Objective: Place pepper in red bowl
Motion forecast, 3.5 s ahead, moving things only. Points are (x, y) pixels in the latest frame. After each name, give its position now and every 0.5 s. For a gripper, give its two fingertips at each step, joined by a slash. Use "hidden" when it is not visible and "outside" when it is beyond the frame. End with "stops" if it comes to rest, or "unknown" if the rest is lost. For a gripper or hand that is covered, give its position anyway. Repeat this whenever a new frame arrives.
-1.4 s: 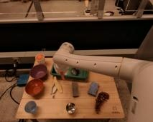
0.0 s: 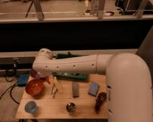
red chili pepper: (47, 79) (44, 80) (42, 81) (39, 82) (36, 84) (33, 86) (31, 88) (31, 88)
robot's right gripper: (45, 78)/(44, 78) (42, 78)/(41, 79) (40, 79)/(39, 79) (36, 82)/(35, 83) (35, 84)/(34, 85) (31, 86)/(30, 86) (27, 87)/(24, 89) (32, 83)/(20, 93)

